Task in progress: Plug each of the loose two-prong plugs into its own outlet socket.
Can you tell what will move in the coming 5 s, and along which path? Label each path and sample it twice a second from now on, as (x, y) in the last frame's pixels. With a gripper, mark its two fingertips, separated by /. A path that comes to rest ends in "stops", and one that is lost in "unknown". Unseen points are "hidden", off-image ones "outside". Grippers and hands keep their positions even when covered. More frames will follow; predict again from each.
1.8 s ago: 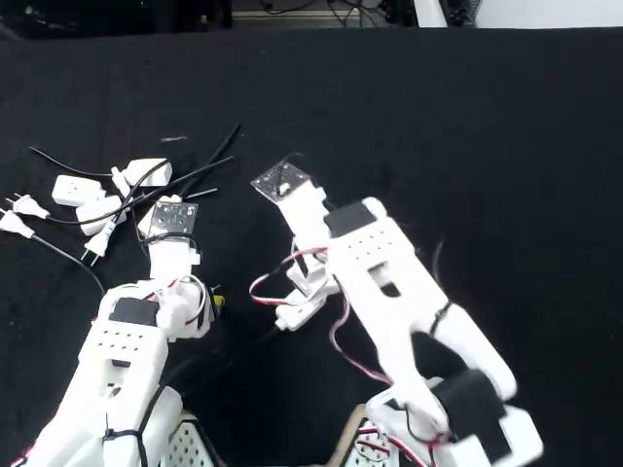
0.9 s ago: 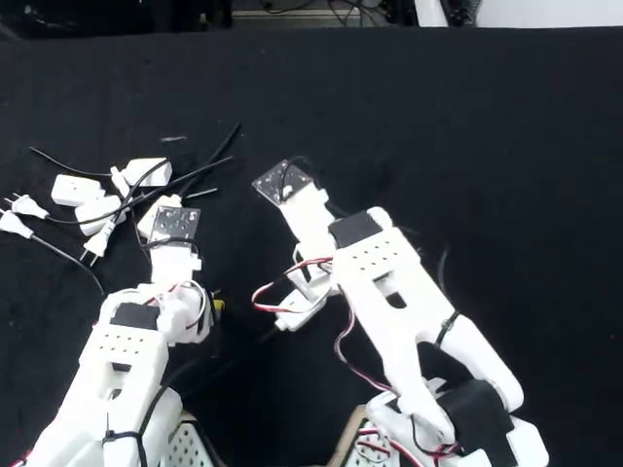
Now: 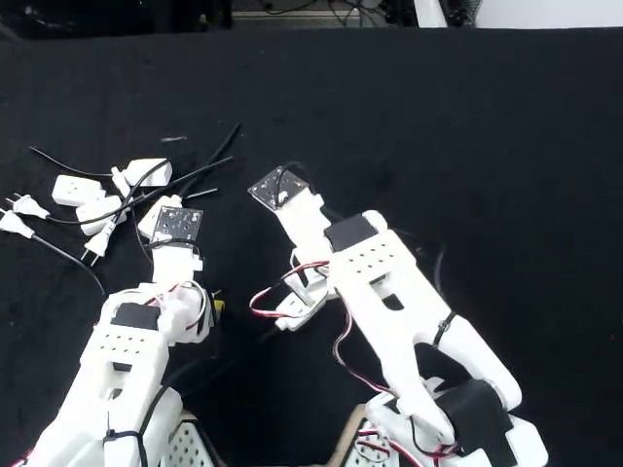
white outlet socket with black cord: (301, 307) (301, 307) (301, 307) (301, 310) (300, 312) (300, 313) (300, 315) (300, 318) (300, 320) (302, 326) (303, 327)
left gripper: (180, 284)/(195, 286) (180, 284)/(195, 286) (180, 284)/(195, 286) (180, 284)/(195, 286) (162, 284)/(177, 284) (140, 283)/(155, 282) (126, 282)/(141, 279) (125, 280)/(139, 277) stops
right gripper: (308, 304)/(322, 294) (308, 305)/(322, 295) (308, 308)/(323, 298) (304, 306)/(317, 295) (304, 310)/(312, 296) (306, 315)/(308, 300) (307, 319)/(305, 303) (307, 322)/(304, 306) (308, 324)/(303, 308) (310, 330)/(305, 314) (311, 331)/(306, 315)

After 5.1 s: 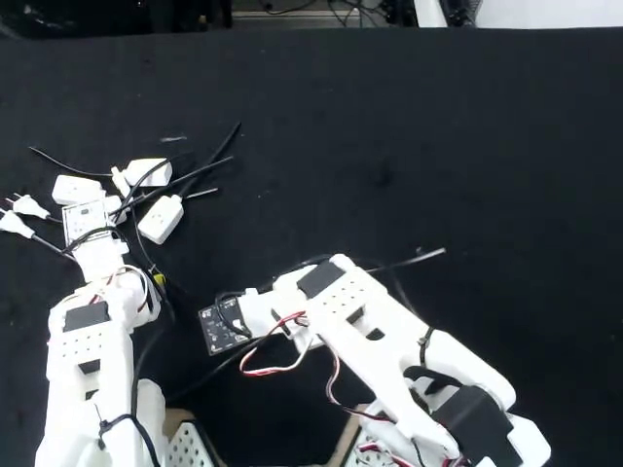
white outlet socket with black cord: (303, 327) (307, 328) (326, 311) (333, 314) (336, 317) (351, 290) (366, 262) (394, 233) (478, 198) (512, 182) (520, 179)
right gripper: (311, 331)/(306, 315) (313, 333)/(311, 317) (333, 318)/(333, 303) (340, 320)/(337, 305) (345, 322)/(339, 306) (357, 296)/(357, 281) (370, 270)/(376, 256) (396, 242)/(408, 230) (478, 206)/(494, 200) (511, 188)/(527, 185) (519, 185)/(535, 182)

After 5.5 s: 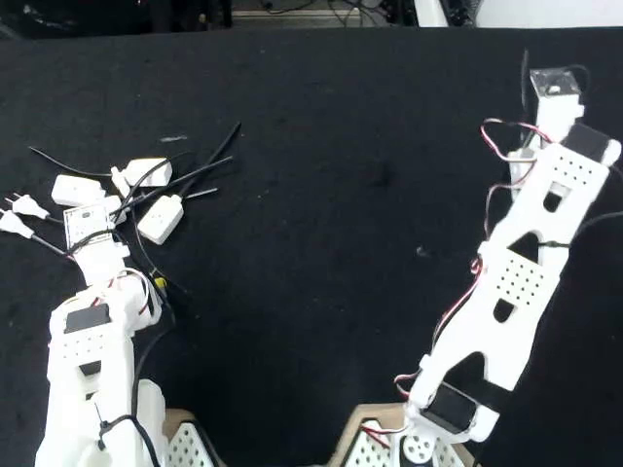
white outlet socket with black cord: (526, 178) (543, 179) (556, 188) (557, 189) hidden hidden (568, 196) stops
right gripper: (524, 183)/(540, 181) (541, 183)/(558, 182) (554, 191)/(570, 190) (555, 192)/(575, 191) (556, 189)/(585, 189) (539, 157)/(571, 159) (473, 130)/(504, 133) (408, 135)/(440, 135) (409, 168)/(440, 166) (464, 203)/(495, 201) (500, 216)/(531, 215)

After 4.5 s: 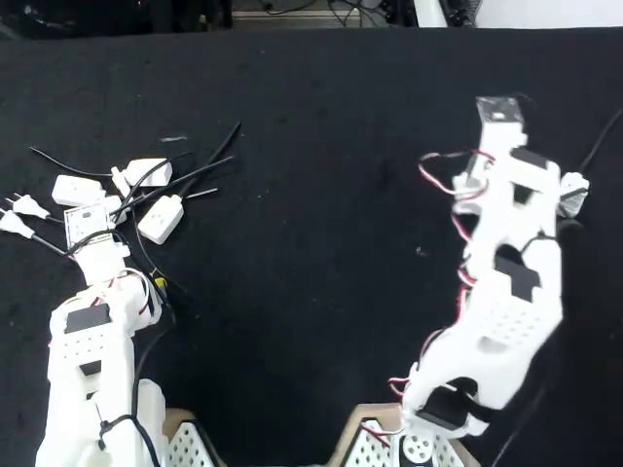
right gripper: (464, 203)/(495, 201) (500, 216)/(531, 215) (539, 227)/(570, 227) (534, 218)/(565, 218) (530, 213)/(561, 212) (526, 213)/(557, 211) (522, 214)/(553, 212) (528, 215)/(559, 212) (539, 219)/(570, 215) (548, 218)/(579, 215) (554, 211)/(585, 208)

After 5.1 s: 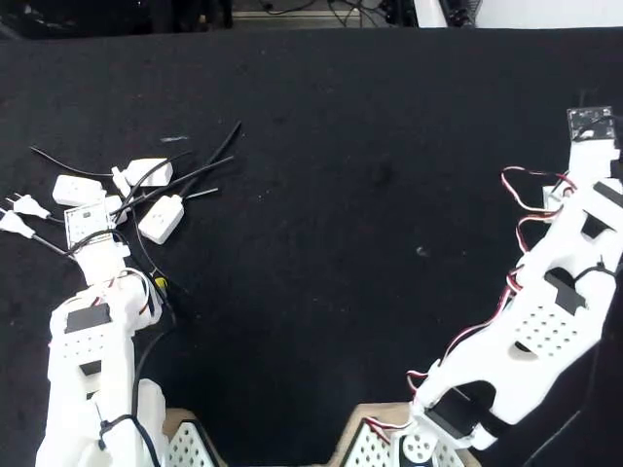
white outlet socket with black cord: (161, 219) (161, 219) (161, 219) (161, 219) (161, 219) (161, 219) (161, 219) (161, 219) (161, 219) (161, 219) (171, 229)
left gripper: (124, 279)/(138, 275) (124, 279)/(138, 275) (124, 279)/(138, 275) (124, 279)/(138, 275) (124, 279)/(138, 275) (103, 260)/(118, 256) (79, 237)/(94, 232) (71, 220)/(87, 213) (95, 211)/(118, 207) (138, 206)/(170, 215) (159, 216)/(191, 227)
right gripper: (555, 209)/(586, 207) (551, 206)/(582, 204) (547, 203)/(578, 201) (473, 196)/(504, 191) (355, 252)/(385, 241) (320, 288)/(348, 271) (317, 302)/(344, 283) stops

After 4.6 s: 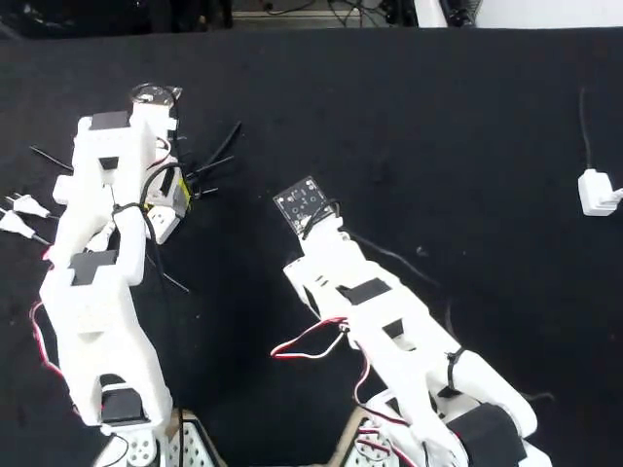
white outlet socket with black cord: (161, 219) (174, 232) (188, 245) (204, 267) (242, 298) (246, 298) (245, 305) (250, 313) (262, 315) (268, 317) (267, 318)
left gripper: (147, 205)/(180, 216) (162, 218)/(194, 229) (176, 231)/(207, 243) (193, 252)/(223, 265) (232, 282)/(260, 298) (236, 283)/(265, 298) (234, 279)/(267, 292) (227, 282)/(262, 294) (212, 292)/(242, 305) (211, 299)/(238, 312) (231, 299)/(256, 312)
right gripper: (317, 303)/(344, 284) (320, 300)/(346, 283) (322, 298)/(349, 282) (345, 285)/(375, 278) (358, 278)/(389, 275) (356, 279)/(387, 276) (355, 280)/(386, 277) (354, 281)/(386, 277) (354, 281)/(386, 277) (356, 280)/(387, 277) (361, 278)/(392, 275)

